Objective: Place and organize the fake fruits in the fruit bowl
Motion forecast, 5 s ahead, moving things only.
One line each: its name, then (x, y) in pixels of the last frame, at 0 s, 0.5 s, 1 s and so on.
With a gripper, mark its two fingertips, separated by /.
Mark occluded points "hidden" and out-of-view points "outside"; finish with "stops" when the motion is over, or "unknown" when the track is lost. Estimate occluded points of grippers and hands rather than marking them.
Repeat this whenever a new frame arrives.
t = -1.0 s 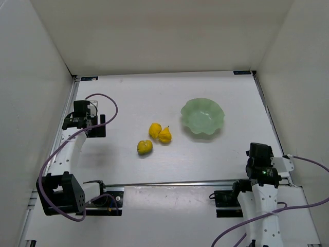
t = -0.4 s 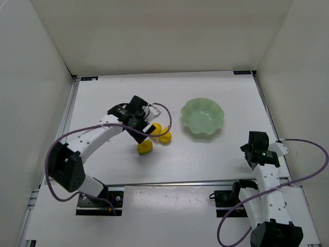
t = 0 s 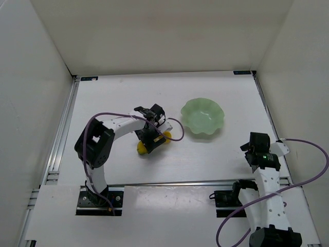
yellow apple-like fruit: (145, 147) (150, 130) hidden (198, 114) (201, 112) (202, 112) hidden (202, 112) stops
yellow pear: (165, 136) (165, 136) (165, 136) (165, 136) (165, 136) (165, 136) (170, 127) (202, 121) (202, 124) stops
yellow lemon-like fruit: (155, 131) (155, 131) (155, 131) (155, 131) (155, 131) (155, 131) (155, 130) (155, 130) (155, 130) (153, 129) (179, 110)
robot's left gripper: (141, 140)/(149, 152) (144, 134)/(150, 143) (188, 96)/(194, 106) (192, 90)/(202, 104) (120, 72)/(138, 78) (92, 109)/(109, 111) (92, 109)/(110, 112) (122, 112)/(136, 120) (148, 121)/(159, 132) (148, 129)/(155, 135) (172, 104)/(179, 112)
robot's right gripper: (248, 151)/(258, 168) (247, 149)/(258, 166) (246, 146)/(258, 161) (229, 135)/(246, 145) (175, 136)/(190, 128) (158, 138)/(169, 129) (159, 137)/(167, 132) (199, 111)/(211, 113) (209, 111)/(227, 116) (214, 112)/(232, 119) (224, 123)/(241, 132)

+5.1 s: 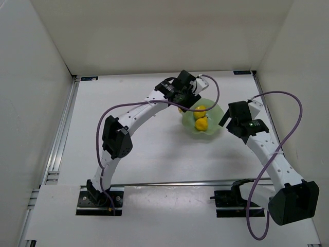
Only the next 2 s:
yellow lemon-like fruit: (184, 106) (192, 119) stops
robot's left gripper: (180, 100)/(187, 108) (188, 100)/(197, 113) (116, 75)/(133, 83) (76, 132)/(94, 132) (74, 133)/(91, 129)
robot's right gripper: (225, 123)/(242, 133) (230, 124)/(247, 135) (235, 130)/(251, 142) (237, 133)/(252, 147) (236, 133)/(250, 146)

